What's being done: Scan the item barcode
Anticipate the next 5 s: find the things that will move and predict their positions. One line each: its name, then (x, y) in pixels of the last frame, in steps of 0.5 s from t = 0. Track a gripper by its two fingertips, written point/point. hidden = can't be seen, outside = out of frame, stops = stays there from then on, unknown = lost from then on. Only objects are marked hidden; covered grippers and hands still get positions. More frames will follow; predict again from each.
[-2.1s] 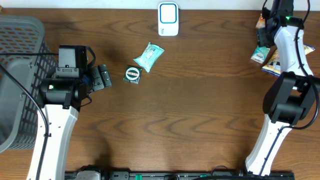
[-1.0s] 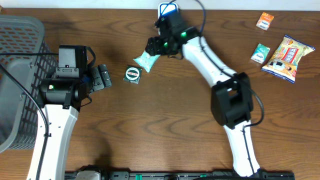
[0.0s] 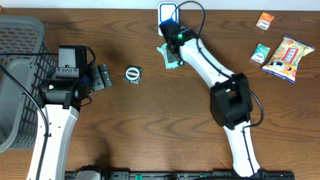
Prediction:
mint green wipes packet: (170, 56) (172, 57) hidden hidden (177, 47) (185, 37) (192, 28) (193, 28) (186, 36) (187, 60) (198, 65)
right gripper: (169, 60)/(169, 50) (160, 62)/(155, 50) (164, 67)/(159, 57) (171, 58)/(169, 52) (178, 49)/(178, 46) (186, 39)/(186, 36) (193, 29)/(193, 27) (194, 29)/(193, 26) (186, 37)/(186, 35) (187, 61)/(187, 58) (197, 65)/(197, 62)

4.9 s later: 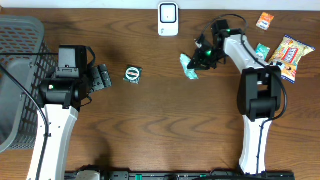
mint green wipes packet: (190, 66) (224, 59) (227, 59) (227, 55) (222, 53) (210, 52) (197, 53) (199, 68) (200, 74) (197, 74) (192, 74)
right gripper: (189, 69)/(189, 66) (220, 56)/(220, 53) (215, 59)/(213, 55) (211, 63)/(207, 56) (208, 64)/(204, 56) (205, 59)/(204, 54) (196, 58)/(196, 55) (204, 73)/(202, 68) (209, 75)/(202, 69) (202, 72)/(197, 68) (193, 71)/(193, 68)

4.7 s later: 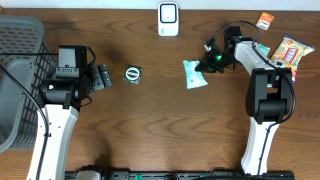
mint green wipes packet: (194, 74) (191, 74) (187, 74) (181, 74) (174, 74) (174, 74) (175, 66) (177, 46) (177, 26) (180, 14) (194, 33)
right gripper: (196, 71)/(195, 68) (191, 71)/(191, 68) (186, 71)/(186, 68) (180, 68)/(180, 64) (174, 65)/(174, 61) (171, 71)/(170, 65) (173, 69)/(172, 61) (176, 47)/(175, 44) (177, 30)/(178, 26) (180, 20)/(180, 14) (186, 39)/(185, 31)

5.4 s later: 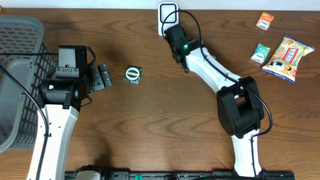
mint green wipes packet: (202, 54) (202, 55) (199, 56) (199, 56) (199, 56) (198, 57) (197, 57) (195, 58) (192, 59) (188, 61) (183, 63)
right gripper: (186, 70)/(179, 58) (185, 74)/(178, 62) (193, 63)/(188, 52) (197, 58)/(193, 50) (198, 55)/(197, 51) (203, 52)/(200, 46) (201, 54)/(197, 46) (195, 58)/(192, 49) (191, 61)/(187, 50) (187, 64)/(184, 52) (183, 66)/(181, 54)

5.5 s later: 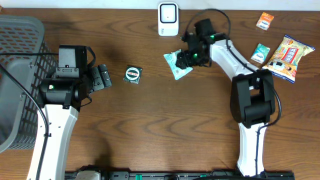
mint green wipes packet: (178, 64) (174, 61) (175, 48) hidden hidden (180, 7) (199, 10) (233, 19) (267, 28) (287, 33) (287, 33)
right gripper: (178, 67)/(178, 57) (173, 66)/(173, 60) (175, 53)/(174, 49) (177, 15)/(177, 9) (174, 8)/(175, 4) (175, 11)/(178, 9) (180, 16)/(182, 13) (181, 30)/(181, 25) (183, 44)/(179, 37) (159, 60)/(151, 51) (130, 75)/(125, 64)

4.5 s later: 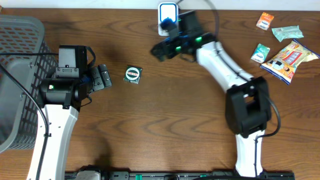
dark green box with round label: (133, 74) (133, 74) hidden hidden hidden (150, 66) (150, 66) (150, 66) hidden (148, 69) (148, 69)
right gripper: (159, 60)/(151, 51) (130, 75)/(125, 64) (124, 84)/(122, 71) (139, 82)/(136, 70) (144, 76)/(141, 63) (146, 71)/(141, 58) (142, 64)/(141, 49) (142, 67)/(139, 53) (145, 82)/(140, 69) (145, 85)/(141, 73) (144, 58)/(139, 47)

